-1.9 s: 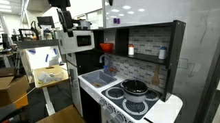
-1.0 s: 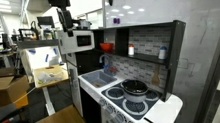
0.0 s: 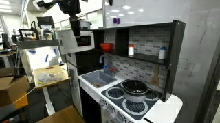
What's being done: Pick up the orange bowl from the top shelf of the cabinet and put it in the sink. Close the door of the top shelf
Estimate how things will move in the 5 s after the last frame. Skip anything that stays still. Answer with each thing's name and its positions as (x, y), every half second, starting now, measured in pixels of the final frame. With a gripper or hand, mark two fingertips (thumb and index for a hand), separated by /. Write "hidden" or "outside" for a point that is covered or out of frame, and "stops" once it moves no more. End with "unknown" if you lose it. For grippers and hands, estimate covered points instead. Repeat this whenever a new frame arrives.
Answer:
gripper: (79, 42)/(78, 34) (87, 43)/(87, 34) (97, 40)/(97, 32) (99, 40)/(99, 31) (99, 40)/(99, 31) (99, 40)/(99, 31) (99, 40)/(99, 32) (98, 42)/(99, 33) (100, 44)/(101, 35) (99, 46)/(101, 36) (95, 48)/(98, 38)

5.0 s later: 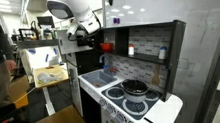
orange bowl: (107, 47) (107, 47) (107, 47) (107, 47) (107, 47) (107, 47) (106, 46) (105, 46) (100, 50) (95, 53) (93, 57)
gripper: (95, 48)/(98, 38) (96, 49)/(99, 39) (98, 49)/(101, 38) (102, 47)/(104, 37) (102, 47)/(104, 39) (104, 47)/(105, 43) (104, 45)/(104, 45) (102, 46)/(102, 45) (94, 47)/(95, 47) (89, 52)/(89, 51) (87, 56)/(87, 55)

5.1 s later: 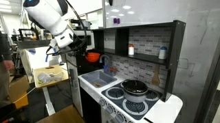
orange bowl: (92, 57) (91, 65) (95, 63) (100, 61) (103, 60) (99, 63) (97, 66) (98, 71) (99, 76) (99, 79) (99, 80)
human hand: (14, 67)/(12, 70) (13, 67)/(11, 71) (13, 67)/(11, 71) (12, 67)/(10, 70) (11, 66)/(9, 70) (11, 66)/(9, 69) (11, 66)/(9, 69) (12, 64)/(10, 67) (10, 65)/(8, 68) stops
gripper: (86, 56)/(87, 56) (85, 64)/(85, 63) (89, 69)/(90, 68) (100, 66)/(100, 65) (101, 57)/(101, 56) (98, 59)/(98, 58) (97, 64)/(96, 64) (97, 69)/(97, 68) (99, 74)/(99, 74) (100, 77)/(99, 77) (99, 78)/(99, 78)

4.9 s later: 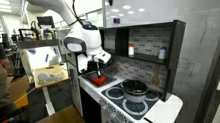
human hand: (10, 65)/(8, 68) (11, 65)/(9, 68) (12, 65)/(10, 68) (11, 65)/(9, 68) (9, 66)/(7, 69) outside outside outside outside (2, 70)/(1, 73) outside
gripper: (99, 78)/(99, 78) (100, 78)/(99, 77) (101, 79)/(99, 73) (103, 77)/(100, 69) (98, 77)/(93, 69) (95, 76)/(88, 70) (88, 49)/(78, 46) (87, 33)/(75, 32) (89, 22)/(76, 21) (86, 18)/(73, 16) (87, 18)/(74, 16)

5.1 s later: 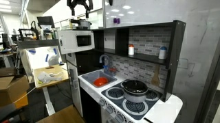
gripper: (87, 18)/(74, 16) (87, 18)/(74, 16) (82, 19)/(70, 17) (72, 19)/(60, 17) (68, 20)/(56, 17) (66, 24)/(55, 22) (61, 25)/(57, 24) (59, 27)/(58, 27) (57, 30)/(57, 30) (61, 38)/(61, 38) (63, 41)/(63, 40)

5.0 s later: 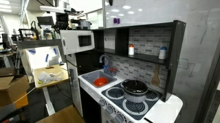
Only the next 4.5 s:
gray toy microwave door: (78, 41) (79, 41) (81, 42) (86, 42) (90, 42) (96, 42) (100, 41) (102, 41) (104, 41) (104, 41)
gripper: (63, 41)/(63, 40) (64, 41)/(64, 41) (72, 41)/(72, 41) (81, 39)/(81, 39) (87, 37)/(86, 37) (94, 37)/(94, 37) (100, 39)/(100, 39) (103, 36)/(103, 36) (104, 38)/(104, 38) (104, 37)/(104, 37)

